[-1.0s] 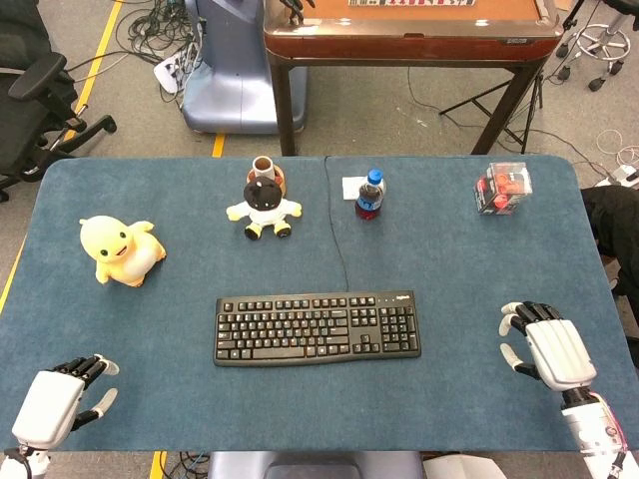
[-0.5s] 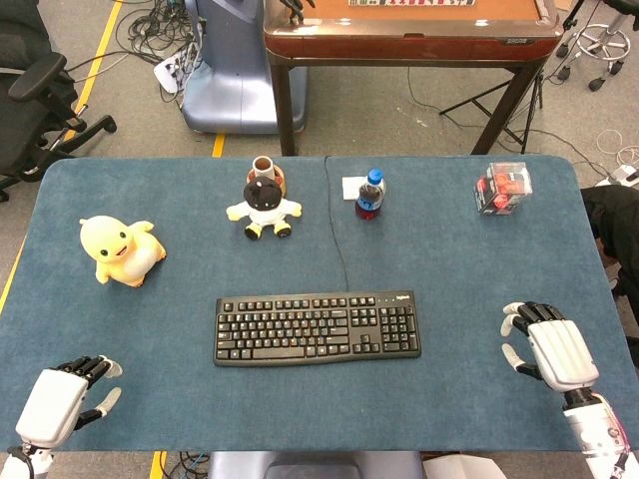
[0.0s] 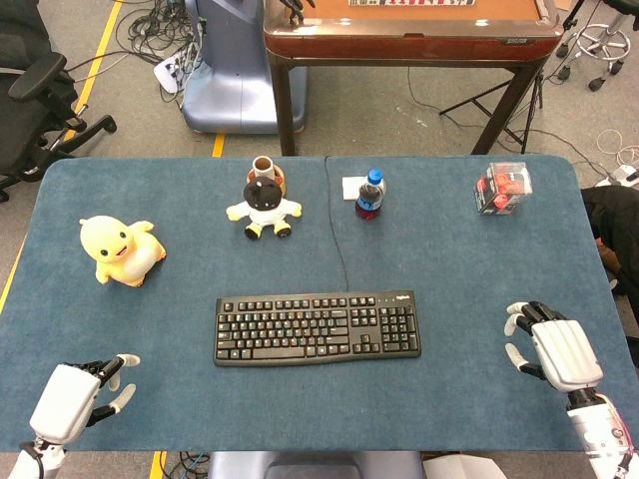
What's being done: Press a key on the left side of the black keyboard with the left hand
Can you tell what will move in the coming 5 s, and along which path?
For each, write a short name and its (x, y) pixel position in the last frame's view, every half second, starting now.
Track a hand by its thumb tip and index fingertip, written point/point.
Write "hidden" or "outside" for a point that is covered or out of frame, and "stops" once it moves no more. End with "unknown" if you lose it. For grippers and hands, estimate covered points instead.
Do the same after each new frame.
left robot hand: (133, 387)/(137, 361) (165, 386)/(187, 340) (203, 371)/(233, 331) (205, 358)/(232, 325) (219, 351)/(243, 321) (220, 346)/(242, 318) (222, 346)/(242, 319) (221, 345)/(241, 319) (221, 344)/(240, 319) (224, 345)/(243, 319) (208, 351)/(231, 323)
right robot hand: (508, 346)/(507, 333) (521, 337)/(511, 334) (526, 337)/(516, 334) (523, 336)/(514, 334) stops

